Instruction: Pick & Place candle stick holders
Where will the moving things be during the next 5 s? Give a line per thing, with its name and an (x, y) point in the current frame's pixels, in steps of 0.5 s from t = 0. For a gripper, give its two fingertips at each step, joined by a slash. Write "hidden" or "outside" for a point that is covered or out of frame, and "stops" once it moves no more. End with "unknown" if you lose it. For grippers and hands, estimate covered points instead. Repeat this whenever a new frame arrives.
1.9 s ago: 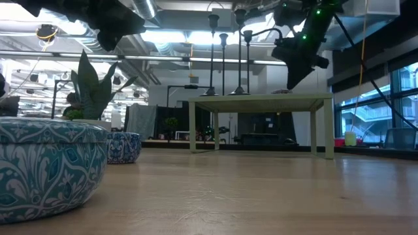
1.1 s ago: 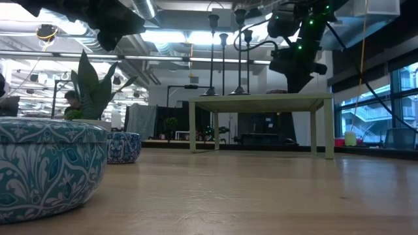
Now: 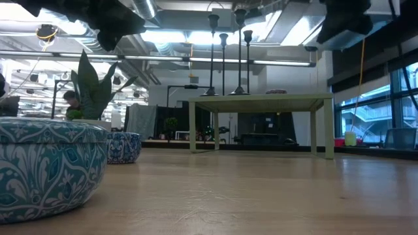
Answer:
robot's left gripper: (144, 29)/(143, 23) (144, 26)/(142, 19) (145, 29)/(143, 23) (148, 40)/(146, 34) (154, 57)/(148, 46) (142, 80)/(118, 67) (147, 85)/(125, 74) (146, 86)/(125, 74) (148, 87)/(129, 76) stops
robot's right gripper: (319, 43)/(319, 43) (291, 32)/(291, 33) (267, 29)/(265, 42) outside/(272, 33) outside/(271, 27) (288, 2)/(270, 34) (284, 2)/(267, 33) (300, 19)/(279, 47) outside/(326, 7) (352, 33)/(327, 58) (391, 9)/(344, 62)

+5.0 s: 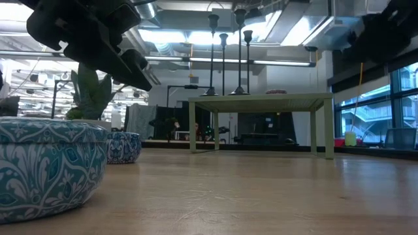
red and white patterned tin: hidden hidden hidden hidden hidden hidden (417, 146) (387, 97) (349, 35) (328, 39) (312, 58)
robot's right gripper: (391, 9)/(344, 62) (406, 46)/(358, 87) outside outside outside outside outside (385, 121)/(366, 130) (341, 33)/(335, 33) (320, 28)/(314, 27) (312, 52)/(307, 52)

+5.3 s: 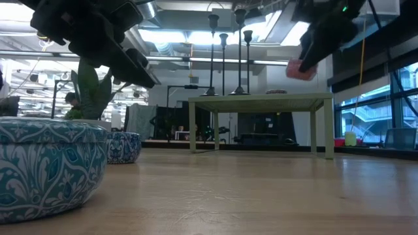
red and white patterned tin: (302, 70) (294, 77) (286, 85) (283, 87) (283, 87) (280, 88) (277, 88) stops
robot's left gripper: (151, 84)/(134, 71) (152, 84)/(137, 72) (152, 84)/(137, 72) (152, 85)/(137, 72) (152, 85)/(137, 72) (152, 85)/(136, 72) (152, 85)/(136, 72) (152, 85)/(136, 72) (158, 73)/(143, 58) (166, 62)/(155, 42) (165, 64)/(154, 44)
robot's right gripper: (300, 72)/(295, 73) (284, 81)/(282, 82) (281, 80)/(280, 80) (282, 58)/(282, 63) (305, 81)/(304, 81) (291, 84)/(291, 84) (287, 82)/(287, 82) (286, 69)/(286, 69) (308, 16)/(308, 17) (301, 22)/(300, 22) (280, 23)/(280, 24)

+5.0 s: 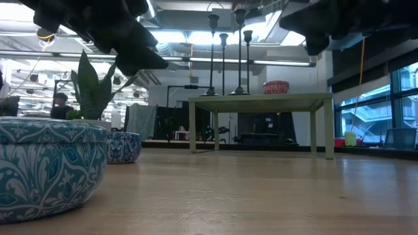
blue and white patterned tin: (118, 148) (118, 148) (118, 148) (118, 147) (120, 145) (121, 148) (125, 148) stops
robot's left gripper: (165, 64)/(154, 44) (165, 65)/(156, 44) (151, 78)/(143, 60) (132, 128)/(122, 121) (129, 131)/(120, 126) (140, 114)/(129, 106) (126, 132)/(120, 127) (133, 142)/(126, 136) (136, 139)/(129, 131) (146, 129)/(136, 119) (140, 132)/(131, 123)
robot's right gripper: (280, 23)/(280, 24) outside/(271, 10) (275, 15)/(261, 39) (274, 14)/(260, 38) (277, 11)/(261, 37) stops

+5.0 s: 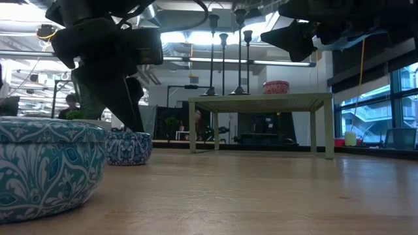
blue and white patterned tin: (127, 149) (128, 149) (135, 147) (195, 83) (222, 55) (234, 54) (235, 55) (236, 59) (241, 54) (247, 31) (278, 13)
robot's left gripper: (140, 132)/(131, 123) (136, 149)/(124, 147) (142, 148)/(132, 148) (204, 81)/(204, 74) (223, 56)/(228, 51) (233, 58)/(240, 55) (233, 56)/(240, 54) (234, 54)/(241, 55) (235, 42)/(242, 42) (217, 1)/outside outside
robot's right gripper: (279, 12)/(261, 37) (279, 13)/(262, 38) (276, 11)/(263, 48) (255, 49)/(257, 88) (249, 44)/(252, 80) (236, 33)/(240, 69) (234, 39)/(238, 68) (235, 42)/(238, 67) (236, 50)/(240, 71) (239, 41)/(240, 62) outside/(275, 23)

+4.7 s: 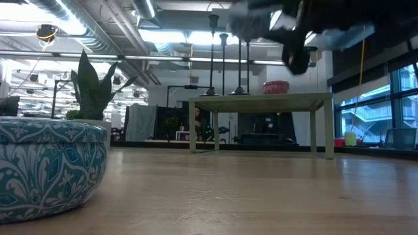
blue and white patterned tin: (250, 22) (291, 25) (326, 56) (325, 68) (317, 81) (310, 88) (304, 90) stops
robot's right gripper: (249, 9)/(248, 34) outside/(293, 23) (323, 47)/(329, 61) (321, 58)/(330, 69) (311, 72)/(319, 83) (302, 80)/(310, 90) (299, 86)/(307, 95) (298, 86)/(306, 94) (298, 86)/(306, 93) (296, 85)/(308, 96) (298, 87)/(310, 96)

